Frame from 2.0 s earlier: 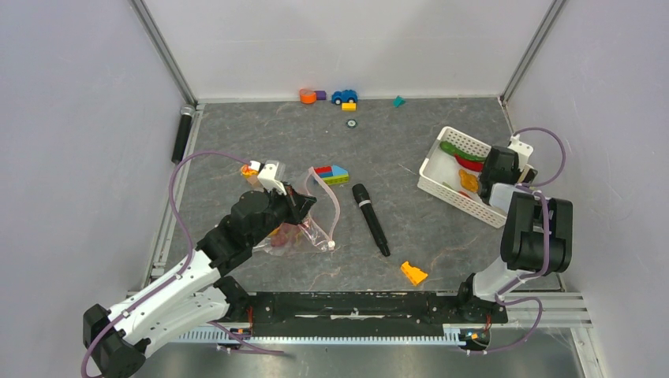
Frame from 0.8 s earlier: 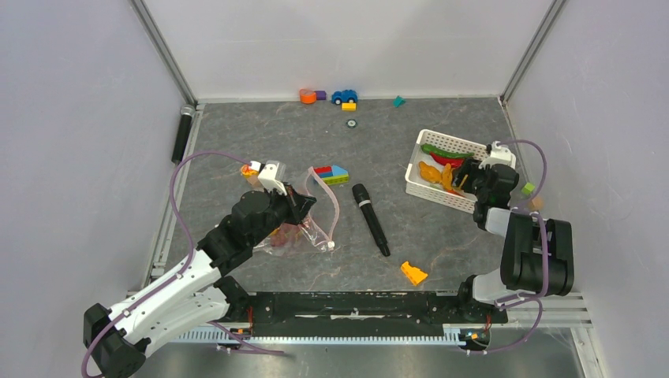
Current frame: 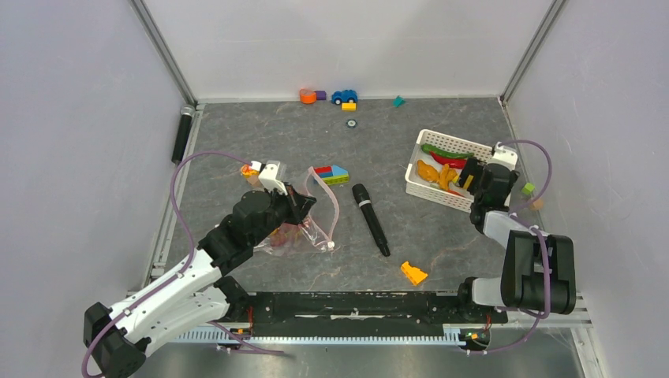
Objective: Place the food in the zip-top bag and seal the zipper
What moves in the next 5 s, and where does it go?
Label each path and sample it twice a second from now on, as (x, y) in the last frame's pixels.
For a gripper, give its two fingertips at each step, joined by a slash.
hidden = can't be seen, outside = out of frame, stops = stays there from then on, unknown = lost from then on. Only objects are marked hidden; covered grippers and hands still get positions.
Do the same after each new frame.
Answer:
robot's right gripper: (467, 173)/(494, 182) (464, 179)/(490, 190) (469, 180)/(476, 183) (470, 171)/(470, 171) (463, 148)/(492, 155) (452, 160)/(479, 153) (464, 160)/(481, 144) (469, 162)/(490, 143) (469, 185)/(485, 165) (469, 185)/(483, 166) (471, 182)/(479, 171)

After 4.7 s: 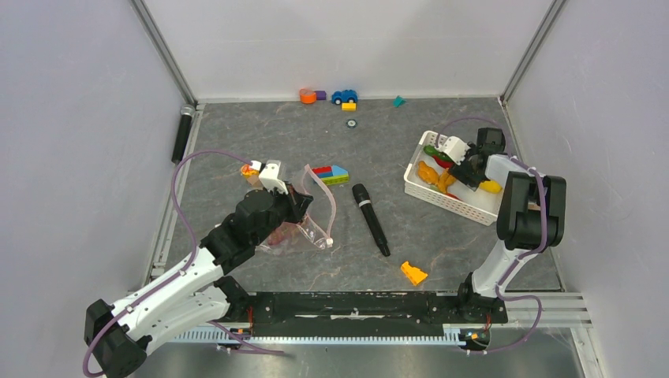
yellow toy mango: (482, 183) (476, 178) hidden hidden (343, 203) (324, 196) (315, 214) (302, 231) (298, 230) stops
robot's left gripper: (311, 196)/(311, 196) (310, 196)/(310, 196) (310, 196)/(310, 196) (308, 196)/(308, 196) (309, 196)/(309, 196) (307, 196)/(307, 196) (306, 195)/(306, 195) (299, 194)/(299, 194) (290, 191)/(290, 191) (291, 192)/(291, 192) (295, 194)/(295, 194)
robot's right gripper: (470, 183)/(482, 167) (468, 183)/(475, 173) (452, 163)/(461, 151) (407, 160)/(418, 147) (338, 203)/(336, 191) (317, 197)/(318, 184) (308, 211)/(319, 186) (318, 192)/(336, 168) (407, 154)/(437, 150) (459, 171)/(489, 173) (438, 171)/(459, 156)

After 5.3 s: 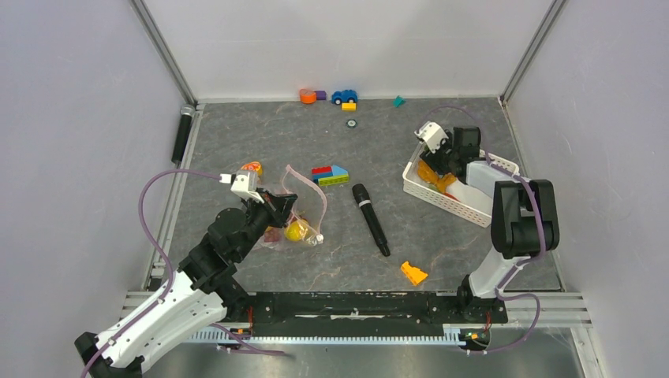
clear zip-top bag: (292, 213) (292, 213) (293, 213) (297, 212) (312, 207) (326, 200) (320, 204) (317, 205) (318, 206) stops
yellow toy mango: (296, 230) (296, 230) (298, 232) (300, 231) (320, 225) (334, 222) (323, 227) (319, 228) (323, 226) (330, 226) (331, 223)
red chili pepper: hidden hidden hidden (463, 158) (442, 144) (410, 152) (363, 171) (334, 184) (336, 193) (342, 202) (341, 203)
orange toy fruit: (269, 224) (269, 224) hidden hidden (295, 216) (315, 213) (303, 214) (298, 214) (300, 215) (306, 216) (306, 216)
dark red toy food: (272, 235) (272, 235) (273, 234) (274, 233) (294, 227) (323, 213) (316, 214) (313, 215) (312, 219) (314, 225) (315, 227)
robot's left gripper: (296, 194)/(296, 194) (296, 194)/(296, 194) (297, 195)/(297, 195) (301, 194)/(301, 194) (320, 185)/(320, 185) (324, 181)/(324, 181) (315, 188)/(315, 188) (319, 186)/(319, 186) (318, 185)/(318, 185) (320, 185)/(320, 185) (324, 182)/(324, 182)
robot's right gripper: (434, 165)/(447, 151) (431, 165)/(440, 153) (436, 155)/(439, 151) (438, 152)/(439, 151) (421, 139)/(422, 137) (387, 149)/(387, 147) (344, 167)/(344, 165) (316, 177)/(316, 174) (319, 186)/(319, 184) (323, 176)/(324, 175) (318, 182)/(336, 171)

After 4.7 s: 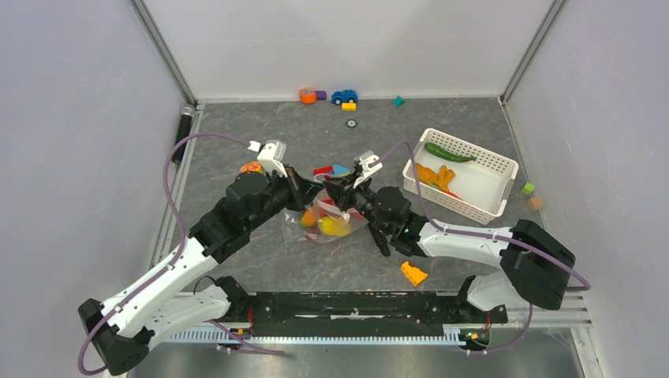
clear zip-top bag: (324, 210) (320, 205) (319, 205) (321, 201) (330, 176) (315, 190) (324, 185) (327, 186) stops
yellow toy mango: (333, 226) (329, 221) (324, 224) (326, 222) (338, 204) (317, 223) (318, 213) stops
red chili pepper: (344, 207) (338, 200) (331, 199) (332, 193) (343, 178) (317, 204) (316, 199) stops
orange toy fruit: (309, 217) (303, 215) (300, 216) (303, 213) (331, 198) hidden hidden hidden hidden hidden hidden
dark red toy food: (317, 228) (313, 226) (308, 226) (310, 224) (350, 199) (320, 230) stops
robot's left gripper: (322, 184)/(322, 184) (323, 179)/(323, 179) (323, 179)/(323, 179) (321, 177)/(321, 177) (295, 175)/(295, 175) (289, 178)/(289, 178) (308, 166)/(308, 166) (318, 169)/(318, 169) (320, 176)/(320, 176) stops
robot's right gripper: (325, 179)/(326, 178) (318, 185)/(343, 165) (346, 171)/(374, 156) (349, 180)/(349, 180) (330, 149)/(330, 149) (329, 171)/(346, 142) (394, 139)/(421, 123) (442, 152)/(468, 139) (429, 175)/(441, 153) (421, 180)/(429, 160) (427, 166)/(428, 163)

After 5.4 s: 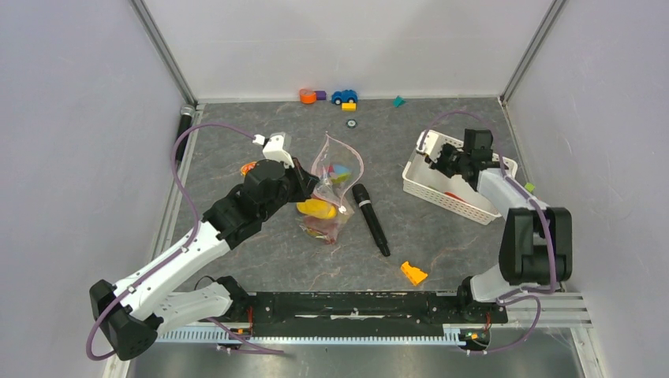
yellow toy mango: (317, 209) (317, 209) (318, 209) (327, 213) stops
orange toy chicken wing: (442, 163) (432, 137) (389, 153) (349, 153) (327, 159) (330, 155) (332, 171) (330, 181) stops
dark red toy food: (321, 228) (321, 228) (323, 229) (333, 234) (339, 236) stops
robot's right gripper: (431, 162)/(433, 159) (426, 138)/(428, 135) (385, 156)/(385, 153) (350, 151)/(350, 147) (336, 154)/(336, 150) (327, 153)/(329, 149) (328, 156)/(351, 136) (357, 146)/(386, 124) (416, 135)/(446, 118) (436, 163)/(454, 141) (427, 161)/(440, 140)

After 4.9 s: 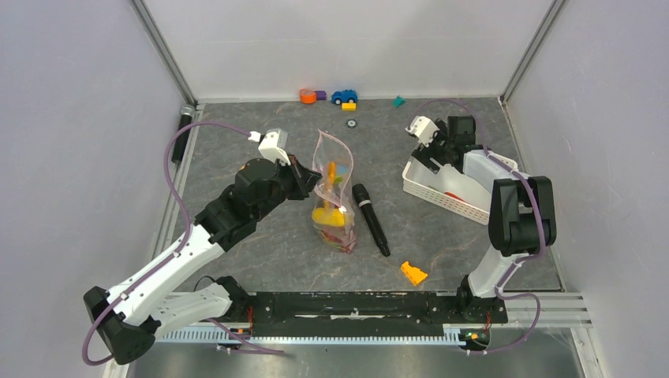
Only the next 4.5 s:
green toy cucumber: hidden hidden hidden (442, 165) (443, 162) (442, 160) (439, 158) (440, 157) (447, 152) (408, 140)
robot's right gripper: (427, 161)/(441, 141) (426, 167)/(436, 151) (426, 164)/(435, 149) (427, 163)/(433, 150) (425, 170)/(432, 156) (429, 158)/(439, 143) (430, 159)/(437, 148) (434, 158)/(437, 154) (442, 148)/(445, 143) (403, 127)/(407, 122)

